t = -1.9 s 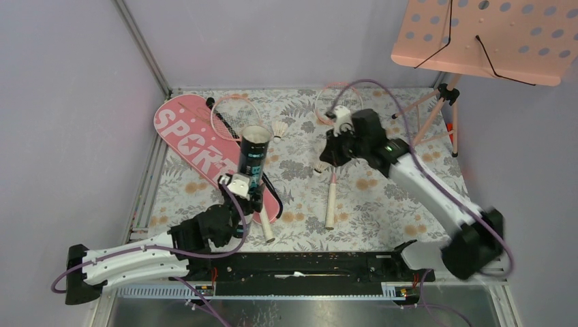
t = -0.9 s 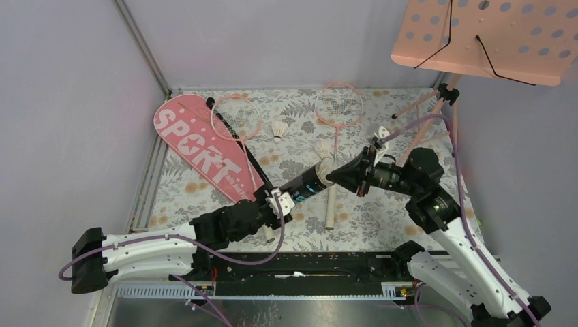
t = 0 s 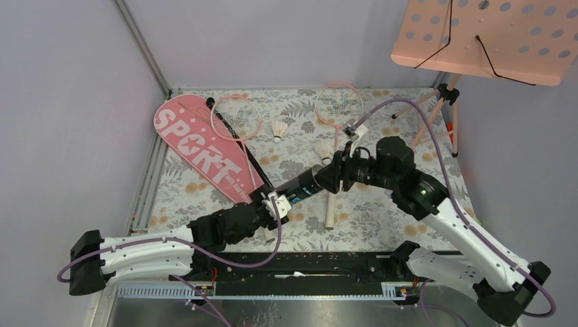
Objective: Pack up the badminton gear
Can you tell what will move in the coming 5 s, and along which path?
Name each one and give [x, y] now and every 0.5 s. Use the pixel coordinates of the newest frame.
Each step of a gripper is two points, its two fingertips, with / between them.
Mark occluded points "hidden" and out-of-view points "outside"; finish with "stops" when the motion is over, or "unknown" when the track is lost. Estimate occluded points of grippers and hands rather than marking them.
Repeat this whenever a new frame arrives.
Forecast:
black shuttlecock tube: [291, 191] [268, 174] [241, 181] [240, 182] [241, 182] [252, 178] [283, 182] [294, 186] stops
white shuttlecock: [324, 154] [324, 154] [324, 154] [324, 154] [325, 159] [324, 149] [349, 155] [343, 163] [340, 167] [341, 164] [326, 172]
robot's left gripper: [274, 189]/[286, 205] [256, 176]/[274, 187] [236, 178]/[256, 182] [236, 179]/[255, 184] [235, 179]/[255, 183] [239, 179]/[259, 184] [270, 184]/[283, 199] [276, 187]/[287, 203] stops
robot's right gripper: [311, 179]/[319, 172] [334, 154]/[360, 138] [313, 139]/[328, 122] [311, 147]/[324, 133] [319, 155]/[322, 149] [316, 145]/[316, 145] [354, 156]/[354, 156] [346, 164]/[346, 164] [344, 166]/[344, 166] [347, 163]/[347, 163] [324, 175]/[324, 175]

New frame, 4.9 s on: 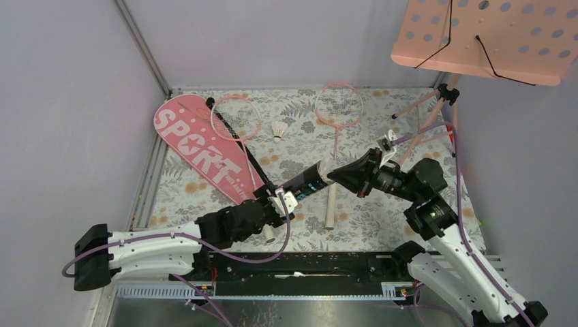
black shuttlecock tube: [294, 188] [290, 188] [289, 189] [290, 189] [292, 189] [283, 185] [255, 176] [216, 174] [224, 174] [220, 174] [220, 175]
robot's left gripper: [278, 187]/[290, 203] [274, 187]/[286, 203] [277, 187]/[288, 204] [277, 187]/[289, 204] [278, 188]/[290, 205] [276, 189]/[288, 206] [255, 176]/[273, 187] [215, 170]/[236, 169] stops
robot's right gripper: [327, 173]/[327, 173] [314, 174]/[314, 174] [315, 185]/[317, 177] [322, 187]/[329, 164] [325, 168]/[345, 151] [302, 180]/[318, 163] [318, 153]/[339, 132] [292, 122]/[313, 111] [266, 101]/[283, 100] [265, 102]/[278, 109] [271, 125]/[284, 130]

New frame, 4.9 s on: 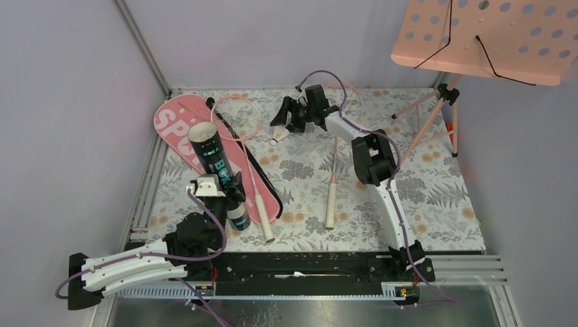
black shuttlecock tube: [219, 175] [221, 175] [236, 176] [288, 181] [299, 193] [305, 198] [305, 198] [304, 199] [303, 198] [298, 196] [290, 192]
white shuttlecock: [280, 135] [279, 138] [286, 147] [322, 154] [344, 175] [359, 182] [351, 190] hidden hidden hidden [314, 183]
robot's left gripper: [218, 172]/[239, 172] [220, 172]/[241, 172] [228, 172]/[249, 175] [270, 181]/[283, 196] [279, 190]/[288, 208] [284, 191]/[291, 210] [284, 191]/[291, 209] [285, 193]/[291, 211] [283, 193]/[290, 212] [278, 191]/[286, 209] [280, 185]/[290, 203]
robot's right gripper: [271, 125]/[283, 130] [273, 130]/[283, 133] [283, 141]/[283, 141] [333, 158]/[333, 158] [352, 184]/[352, 184] [358, 188]/[358, 188] [356, 197]/[356, 197] [337, 196]/[337, 196] [315, 200]/[315, 200] [305, 199]/[306, 196] [340, 192]/[355, 166]

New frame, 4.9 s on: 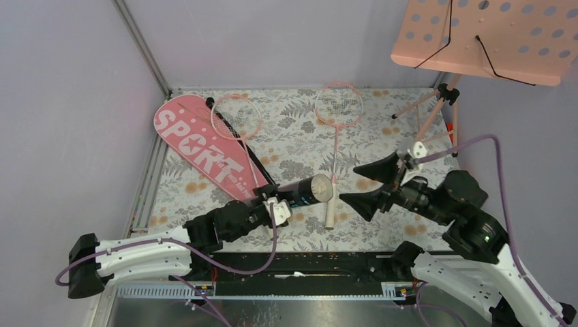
black shuttlecock tube: [294, 194] [252, 174] [244, 174] [245, 176] [245, 176] [246, 176] [258, 179] [280, 188] [294, 195] stops
white shuttlecock: [322, 188] [252, 145] [238, 133] [240, 133] [240, 133] [243, 134] [262, 143] [298, 168] hidden hidden hidden
robot's left gripper: [281, 186]/[290, 204] [249, 165]/[268, 176] [244, 171]/[264, 178] [246, 172]/[265, 180] [246, 172]/[265, 180] [246, 172]/[265, 180] [257, 176]/[274, 187] [274, 187]/[286, 204] [282, 193]/[291, 211] stops
robot's right gripper: [338, 193]/[352, 168] [349, 178]/[374, 171] [356, 195]/[382, 198] [355, 206]/[369, 210] [356, 205]/[357, 205] [357, 206]/[357, 206] [363, 188]/[363, 188] [340, 174]/[340, 174] [328, 189]/[328, 189] [324, 194]/[324, 194] [319, 193]/[319, 193]

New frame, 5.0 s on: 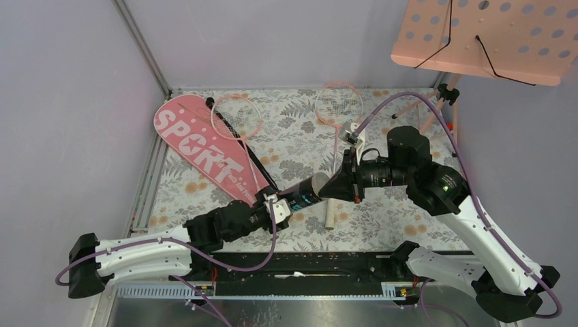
black shuttlecock tube: [294, 195] [294, 195] [294, 195] [294, 195] [292, 195] [288, 195] [285, 191] [279, 184] [270, 176] [264, 168] [278, 168]
robot's left gripper: [283, 193]/[292, 212] [283, 193]/[293, 212] [284, 194]/[293, 213] [283, 193]/[293, 213] [281, 192]/[291, 211] [277, 192]/[287, 210] [275, 190]/[286, 208] [273, 180]/[288, 196] [261, 171]/[280, 178] [271, 165]/[288, 167] [274, 166]/[294, 167]
robot's right gripper: [319, 193]/[319, 193] [317, 192]/[317, 192] [315, 193]/[317, 187] [312, 193]/[315, 183] [305, 192]/[310, 181] [304, 196]/[308, 183] [298, 195]/[304, 179] [323, 134]/[345, 113] [330, 174]/[351, 159] [281, 211]/[290, 191] [273, 208]/[281, 194]

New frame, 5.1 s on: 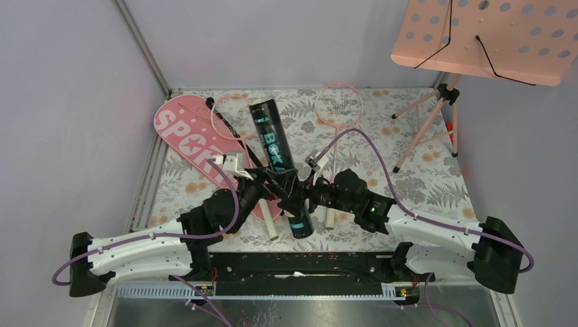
black shuttlecock tube: [282, 168] [350, 161] [374, 172] stops
pink racket bag: [215, 154] [215, 154] [215, 154] [215, 153] [215, 152] [214, 142] [243, 142] [258, 151] [260, 161] [261, 172] [262, 175]
robot's left gripper: [272, 166]/[295, 169] [250, 177]/[276, 177] [216, 191]/[238, 178] [210, 198]/[227, 180] [222, 179]/[223, 178] [216, 149]/[217, 148] [246, 137]/[247, 136] [245, 181]/[246, 181] [245, 197]/[246, 196] stops
robot's right gripper: [279, 203]/[289, 191] [349, 182]/[367, 186] [360, 183]/[385, 189] [360, 173]/[384, 180] [360, 173]/[383, 179] [337, 176]/[357, 177] [326, 179]/[344, 178] [316, 184]/[333, 186] [281, 183]/[296, 188] [268, 184]/[281, 188] [273, 185]/[288, 188]

